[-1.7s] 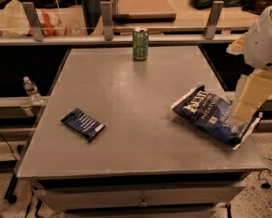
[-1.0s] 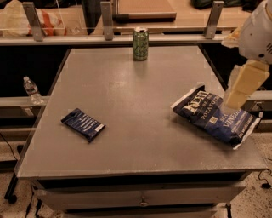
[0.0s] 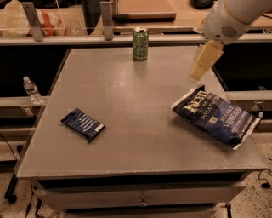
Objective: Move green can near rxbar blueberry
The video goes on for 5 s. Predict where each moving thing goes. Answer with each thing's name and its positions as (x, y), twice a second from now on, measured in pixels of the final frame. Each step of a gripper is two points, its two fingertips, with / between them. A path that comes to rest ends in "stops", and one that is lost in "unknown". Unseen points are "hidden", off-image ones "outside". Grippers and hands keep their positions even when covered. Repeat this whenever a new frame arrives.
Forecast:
robot gripper with yellow fingers: (190, 81)/(194, 29) (178, 75)/(185, 31) (166, 70)/(177, 33) (151, 66)/(165, 34) (141, 63)/(156, 34) (135, 60)/(150, 34) (132, 60)/(147, 34) (130, 60)/(146, 35) (129, 58)/(144, 34) (129, 56)/(144, 33) (126, 52)/(142, 31)

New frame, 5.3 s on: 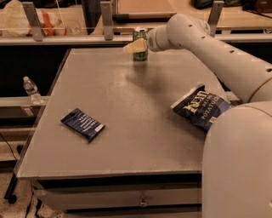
green soda can: (140, 44) (141, 44) (141, 44) (142, 44) (144, 43) (151, 37) (157, 32) (158, 31) (160, 28) (150, 40) (147, 44)
robot gripper with yellow fingers: (124, 50)/(140, 30) (126, 48)/(139, 32) (129, 47)/(138, 35) (131, 45)/(138, 36) (133, 44)/(141, 35) (140, 39)/(147, 31) (145, 35)/(153, 26) (146, 34)/(154, 25) (147, 34)/(156, 24) (138, 46)/(146, 34) (134, 50)/(143, 38)

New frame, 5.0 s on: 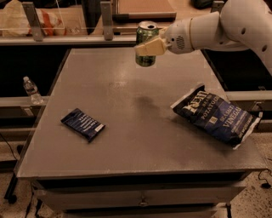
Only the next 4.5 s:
green soda can: (147, 44) (136, 54) (122, 70) (109, 82) (96, 93) (96, 93) (95, 94) (97, 94) (98, 94) (99, 95)
robot gripper with yellow fingers: (134, 50)/(143, 38) (125, 62)/(132, 47) (112, 80)/(118, 62) (100, 92)/(104, 73) (88, 105)/(91, 83) (88, 105)/(90, 84) (87, 105)/(89, 84) (91, 110)/(93, 79) (96, 114)/(96, 74) (99, 118)/(99, 71)

